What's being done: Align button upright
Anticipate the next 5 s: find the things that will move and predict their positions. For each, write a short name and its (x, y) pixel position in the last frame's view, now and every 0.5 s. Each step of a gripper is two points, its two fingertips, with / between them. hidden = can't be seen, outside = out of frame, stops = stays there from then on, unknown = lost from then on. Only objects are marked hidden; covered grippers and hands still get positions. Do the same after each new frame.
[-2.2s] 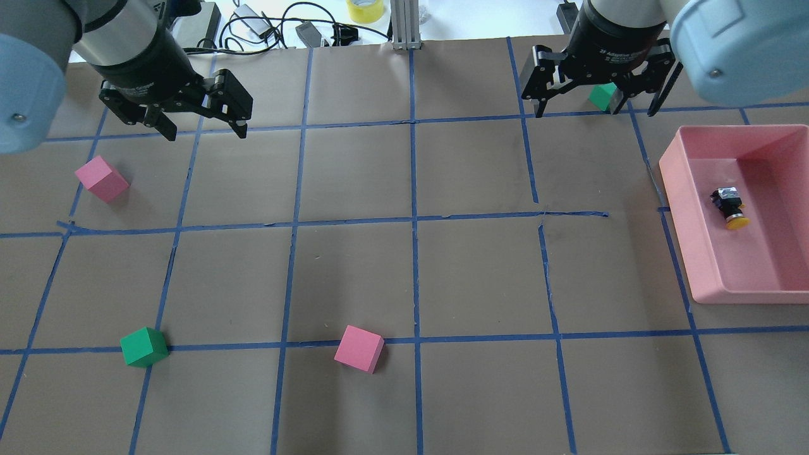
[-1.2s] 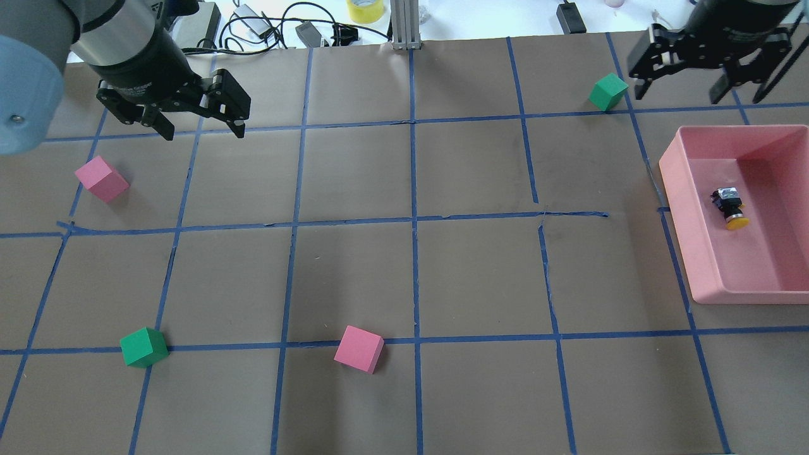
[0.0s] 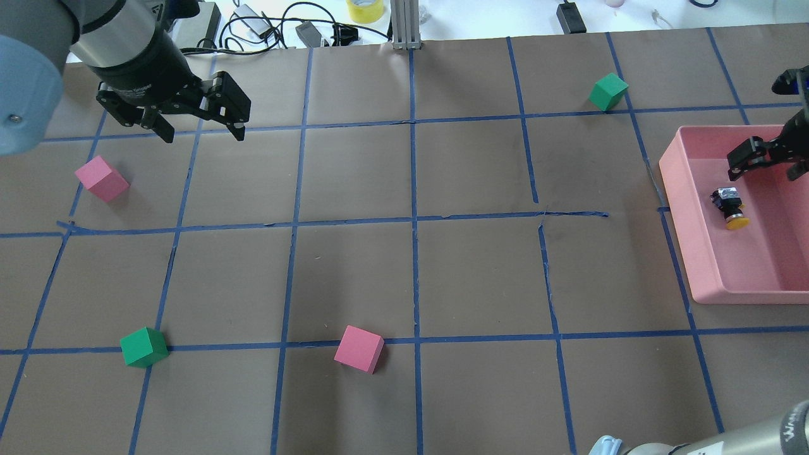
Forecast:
black push button with yellow cap: (729, 207) (729, 207) (729, 207) (729, 207) (729, 207) (729, 207) (729, 207) (729, 207) (729, 207) (733, 213) (751, 209)
robot's right gripper: (736, 174)/(790, 175) (725, 185)/(777, 185) (717, 186)/(767, 187) (713, 184)/(761, 183) (709, 186)/(756, 182) (705, 190)/(750, 187) (704, 192)/(749, 188) (703, 193)/(748, 190) (704, 195)/(745, 192) (714, 202)/(738, 200) (734, 201)/(755, 199)

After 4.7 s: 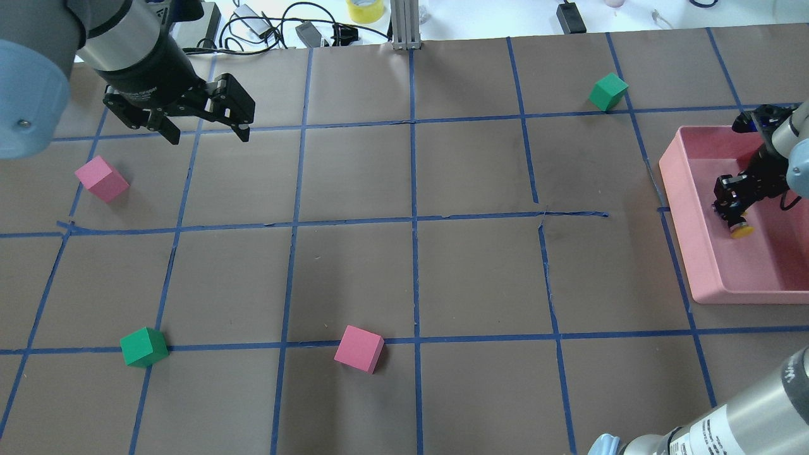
black push button with yellow cap: (734, 216) (759, 200) (768, 160) (672, 150) (575, 140) (510, 151) (466, 176) (422, 201) (404, 214) stops
robot's right gripper: (722, 207)/(742, 206) (743, 190)/(764, 189) (756, 143)/(778, 140) (705, 102)/(728, 97) (586, 111)/(609, 109) (458, 145)/(479, 146) (396, 181)/(414, 180) (391, 200)/(409, 199) (393, 207)/(412, 205) (390, 207)/(418, 206) (422, 179)/(470, 179)

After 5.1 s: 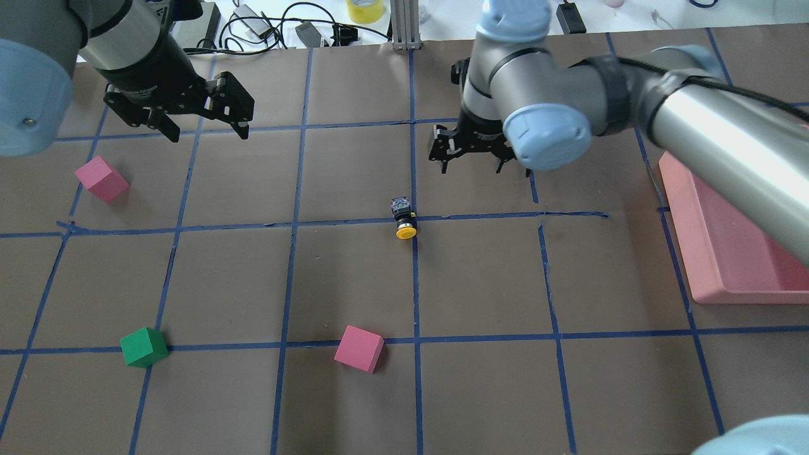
robot's left gripper: (180, 137)/(244, 133) (181, 132)/(244, 129) (182, 133)/(245, 130) (202, 154)/(264, 147) (277, 181)/(332, 170) (332, 204)/(381, 191) (372, 233)/(417, 225) (384, 234)/(426, 231) (389, 227)/(427, 226) (388, 224)/(417, 223) (390, 209)/(407, 209)
robot's right gripper: (444, 170)/(493, 170) (569, 123)/(632, 120) (567, 109)/(641, 102) (558, 114)/(632, 109) (555, 107)/(628, 103) stops

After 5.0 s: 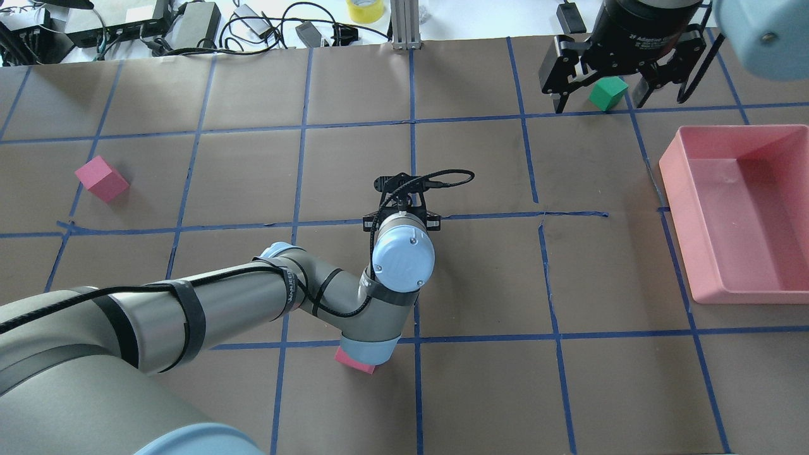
black push button with yellow cap: hidden (364, 153) (383, 152) (400, 162) (405, 184) (410, 205) stops
robot's left gripper: (391, 212)/(408, 212) (367, 170)/(383, 169) (367, 155)/(382, 144) (417, 186)/(425, 170) (411, 197)/(415, 181) (412, 213)/(416, 198) (413, 218)/(417, 203) (409, 216)/(416, 189) (379, 164)/(393, 118) (305, 148)/(345, 105) (183, 154)/(252, 143)

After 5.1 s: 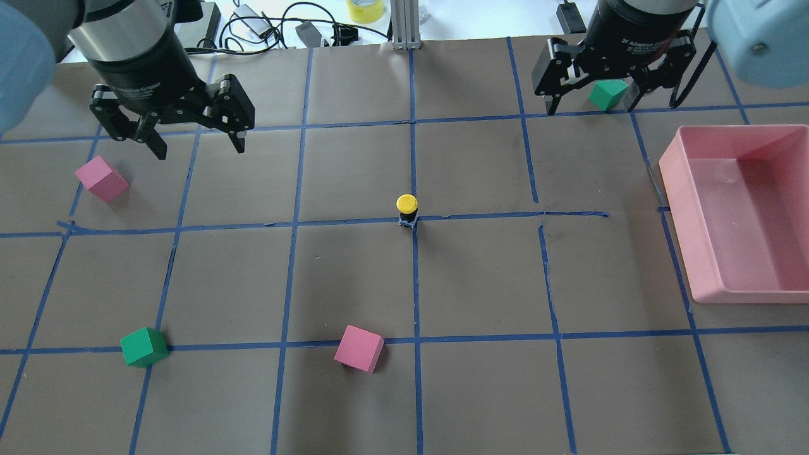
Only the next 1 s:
robot's left gripper: (169, 154)/(240, 147) (160, 141)/(229, 137) (177, 132)/(244, 131)

